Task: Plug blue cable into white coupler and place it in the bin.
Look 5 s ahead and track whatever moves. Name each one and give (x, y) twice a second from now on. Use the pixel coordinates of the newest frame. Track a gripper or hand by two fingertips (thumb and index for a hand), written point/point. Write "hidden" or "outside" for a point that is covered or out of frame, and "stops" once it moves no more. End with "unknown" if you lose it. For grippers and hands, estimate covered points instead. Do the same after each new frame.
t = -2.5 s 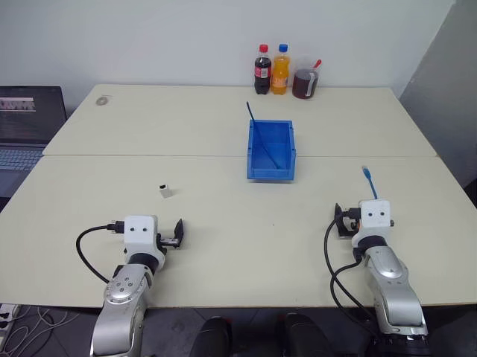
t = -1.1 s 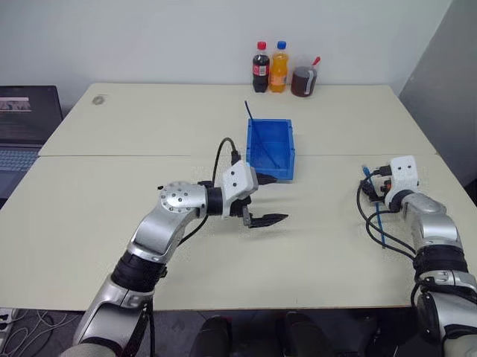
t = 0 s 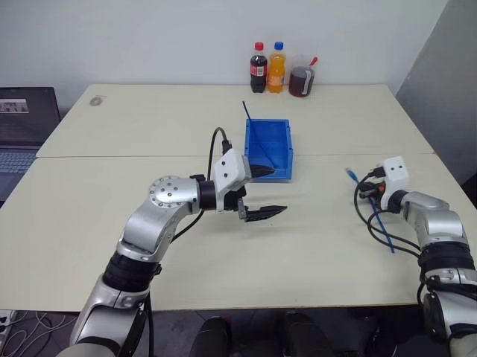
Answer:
blue ethernet cable: (374, 208) (339, 221) (303, 232) (278, 239) (276, 239) (279, 239) (279, 203) (333, 159) (321, 166) (315, 170) (315, 169)
left gripper: (275, 170)/(288, 207) (234, 202)/(251, 235) (198, 242)/(220, 271) (179, 235)/(197, 265) (221, 222)/(221, 256) (227, 237)/(227, 248) (227, 213)/(227, 216) (260, 205)/(261, 208) (260, 210)/(260, 213) stops
right gripper: (359, 186)/(364, 183) (320, 210)/(322, 200) (286, 235)/(286, 216) (275, 250)/(276, 226) (282, 248)/(289, 226) (291, 251)/(300, 231) (270, 227)/(280, 210) (264, 212)/(268, 205) (262, 211)/(265, 203) (262, 210)/(260, 202) (262, 207)/(261, 202)

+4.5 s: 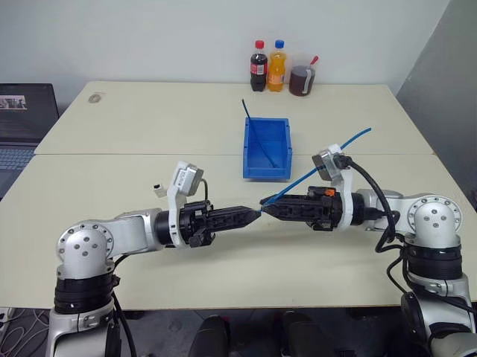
blue ethernet cable: (315, 170) (315, 169) (316, 168) (320, 163) (322, 162) (323, 162) (324, 162) (321, 163) (307, 169) (293, 176) (278, 179)
white coupler: (160, 190) (160, 190) (160, 190) (160, 190) (160, 190) (160, 190) (160, 190) (181, 195) (212, 211) (243, 228) (248, 232)
left gripper: (261, 212)/(262, 215) (260, 210)/(261, 214) (242, 211)/(250, 213) (157, 211)/(194, 206) (124, 207)/(167, 201) (137, 200)/(167, 197) (149, 194)/(166, 193) (177, 195)/(187, 197) (211, 209)/(217, 216) (244, 224)/(248, 236) (250, 227)/(253, 239)
right gripper: (262, 210)/(260, 202) (262, 207)/(261, 202) (262, 201)/(263, 197) (263, 191)/(264, 188) (264, 187)/(265, 184) (265, 187)/(266, 184) (266, 187)/(267, 184) (265, 194)/(266, 191) (259, 209)/(260, 204) (253, 225)/(254, 218) (249, 229)/(250, 222)
human hand: outside outside outside (474, 173)/(470, 177) (474, 174)/(469, 178) (474, 176)/(469, 180) (473, 178)/(468, 183) (475, 181)/(471, 186) (475, 182)/(471, 186) (475, 183)/(472, 187) outside

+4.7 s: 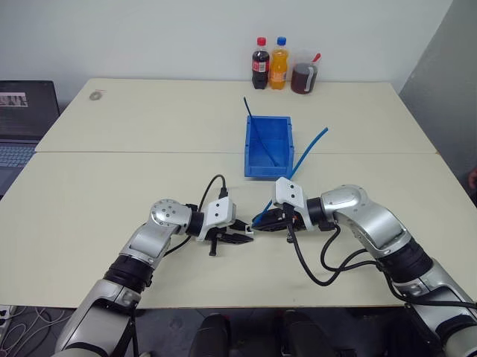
blue ethernet cable: (290, 177) (269, 180) (238, 188) (212, 188) (219, 171) (226, 165) (233, 168) (233, 172) (231, 174) (229, 177) (226, 184)
right gripper: (251, 228)/(252, 221) (247, 229)/(248, 222) (244, 230)/(244, 223) (243, 227)/(243, 221) (242, 223)/(242, 217) (240, 223)/(240, 217) (241, 224)/(241, 217) (241, 225)/(241, 219) (241, 227)/(241, 221) stops

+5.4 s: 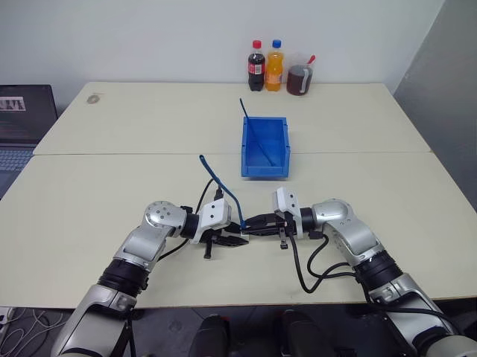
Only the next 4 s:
blue ethernet cable: (225, 190) (235, 194) (248, 197) (254, 191) (263, 185) (265, 197) (253, 206) stops
human hand: outside outside (476, 184)/(473, 187) (475, 190)/(471, 191) (472, 198)/(465, 196) (470, 195)/(463, 195) (469, 196)/(461, 195) (470, 197)/(463, 197) outside

